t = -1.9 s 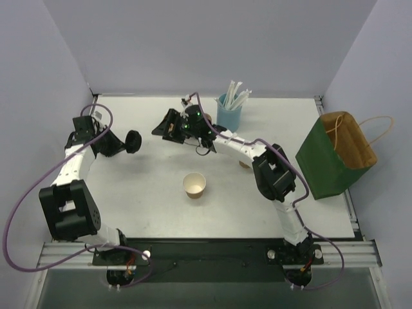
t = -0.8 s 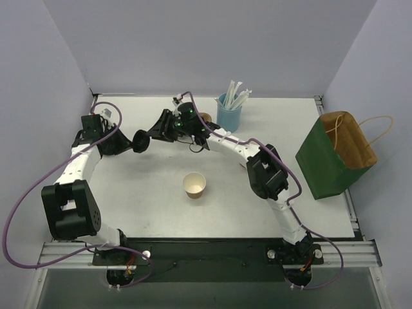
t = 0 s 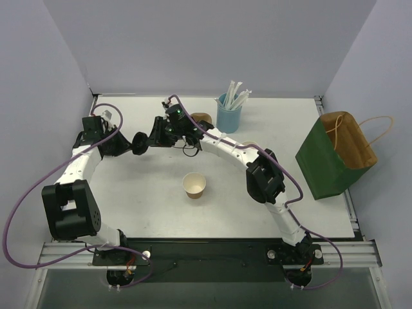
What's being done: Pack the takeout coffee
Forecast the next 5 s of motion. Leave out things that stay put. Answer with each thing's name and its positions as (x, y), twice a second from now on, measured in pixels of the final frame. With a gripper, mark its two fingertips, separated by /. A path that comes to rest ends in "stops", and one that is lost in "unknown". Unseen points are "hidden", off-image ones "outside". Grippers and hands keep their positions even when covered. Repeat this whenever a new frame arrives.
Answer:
black cup lid: (140, 144) (145, 138) (141, 138) (146, 140) (161, 146) (165, 147) (165, 146) (172, 149) (191, 167) (198, 183) (196, 183)
robot's left gripper: (134, 147)/(134, 147) (139, 142)/(140, 141) (135, 144)/(136, 144) (136, 144)/(137, 144) (161, 148)/(162, 148) (166, 148)/(166, 147) (167, 147)/(167, 147) (164, 152)/(168, 147) (113, 157)/(130, 144) (99, 180)/(118, 166) (101, 178)/(120, 164)
robot's right gripper: (145, 145)/(148, 146) (149, 148)/(153, 148) (158, 156)/(162, 157) (183, 138)/(189, 139) (185, 157)/(190, 155) (171, 160)/(175, 153) (164, 158)/(167, 153) (167, 155)/(167, 154) (188, 167)/(189, 167) (192, 185)/(192, 185) (189, 187)/(189, 187)

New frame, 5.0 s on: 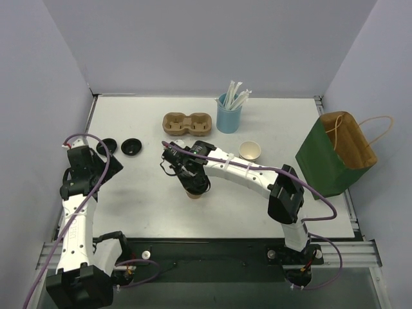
black cup lid: (196, 183) (194, 183) (192, 183) (192, 181) (193, 179) (193, 179) (192, 180) (191, 181) (189, 181) stops
robot's left gripper: (101, 179)/(120, 164) (101, 178)/(120, 164) (101, 178)/(120, 164) (102, 178)/(120, 164) (128, 174)/(145, 166) (162, 185)/(175, 181) (170, 184)/(181, 181) (172, 184)/(183, 181) (168, 178)/(179, 175) (168, 179)/(178, 177) (168, 180)/(177, 178)
robot's right gripper: (189, 187)/(189, 187) (186, 186)/(186, 186) (185, 185)/(185, 185) (181, 186)/(185, 184) (188, 168)/(197, 165) (195, 165)/(207, 161) (193, 174)/(201, 170) (193, 178)/(198, 177) (190, 179)/(195, 178) stops

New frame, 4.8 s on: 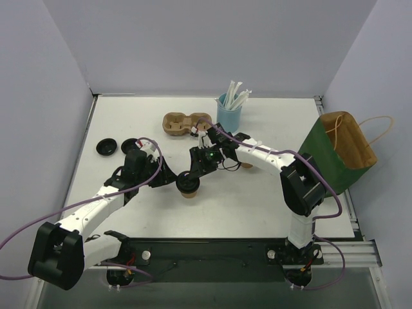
robot's left gripper: (169, 180)/(177, 178) (169, 180)/(177, 178) (160, 179)/(172, 175) (163, 186)/(176, 183) (168, 185)/(178, 183) (170, 183)/(179, 181) (170, 183)/(179, 181) (171, 182)/(180, 180) (172, 182)/(181, 180) (173, 180)/(181, 178) (163, 158)/(181, 155)
robot's right gripper: (190, 179)/(195, 178) (190, 179)/(194, 177) (188, 180)/(193, 179) (185, 182)/(190, 181) (185, 181)/(191, 181) (198, 174)/(205, 174) (197, 177)/(202, 178) (193, 180)/(197, 180) (193, 182)/(195, 182) (194, 180)/(196, 180) (196, 173)/(207, 172)

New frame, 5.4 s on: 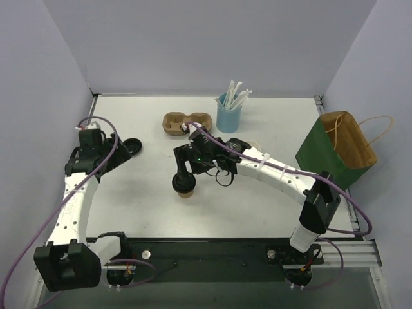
robot's left gripper: (110, 168)/(130, 156) (109, 182)/(128, 170) (148, 184)/(159, 178) (165, 187)/(174, 183) (166, 185)/(175, 180) (166, 183)/(175, 178) (162, 175)/(174, 171) (167, 175)/(178, 172) (166, 174)/(177, 171) (167, 177)/(178, 173) (150, 162)/(165, 156)
robot's right gripper: (180, 174)/(196, 168) (179, 183)/(194, 175) (180, 182)/(191, 176) (181, 182)/(191, 176) (184, 179)/(192, 175) (186, 175)/(193, 172) (186, 176)/(193, 172) (187, 176)/(193, 172) (186, 176)/(192, 172) (187, 174)/(193, 170) (187, 179)/(200, 173)

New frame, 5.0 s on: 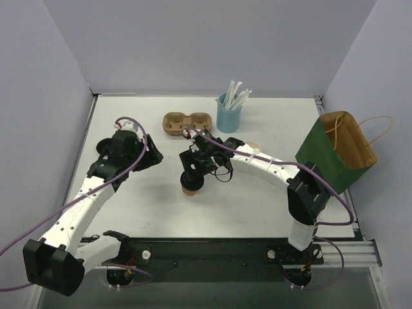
black cup lid: (192, 180) (189, 180) (187, 180) (190, 178) (202, 166) (223, 148) (225, 146) stops
brown paper cup: (191, 183) (189, 184) (188, 184) (190, 182) (202, 169) (223, 152) (225, 150) stops
black cup lid: hidden (131, 147) (131, 147) (131, 147) (131, 147) (131, 147) (131, 147) (131, 147) (131, 145) hidden (108, 145)
robot's left gripper: (147, 162)/(162, 156) (121, 170)/(140, 165) (119, 174)/(139, 170) (118, 174)/(138, 170) (117, 174)/(137, 170) (112, 175)/(131, 170) (124, 147)/(139, 149) (133, 143)/(144, 146) (136, 146)/(139, 147) (120, 131)/(123, 132) (112, 137)/(115, 137)
robot's right gripper: (187, 179)/(200, 173) (183, 182)/(197, 174) (179, 182)/(194, 173) (184, 178)/(194, 172) (198, 163)/(208, 159) (222, 142)/(232, 140) (217, 133)/(231, 129) (218, 144)/(231, 139) stops

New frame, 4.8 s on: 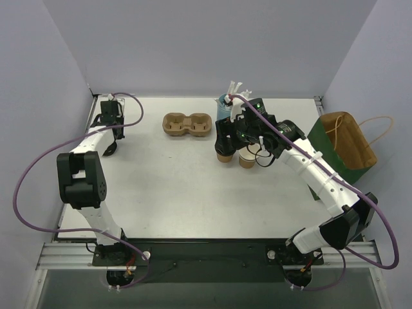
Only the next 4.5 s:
green paper bag: (335, 155) (335, 155) (335, 155) (335, 155) (335, 155) (335, 155) (335, 155) (320, 154) (292, 151) (265, 148)
robot's left gripper: (112, 135)/(116, 135) (111, 142)/(116, 142) (104, 138)/(116, 138) (141, 138)/(163, 143) (143, 165)/(162, 164) (143, 169)/(162, 168) (143, 168)/(161, 168) (143, 168)/(160, 168) (142, 168)/(159, 168) (135, 168)/(154, 167)
robot's right gripper: (217, 145)/(230, 140) (217, 145)/(230, 139) (218, 145)/(232, 139) (256, 140)/(274, 138) (309, 131)/(331, 134) (320, 119)/(345, 124) (315, 137)/(336, 141) (324, 143)/(325, 143) (335, 129)/(335, 129) (296, 132)/(296, 132)

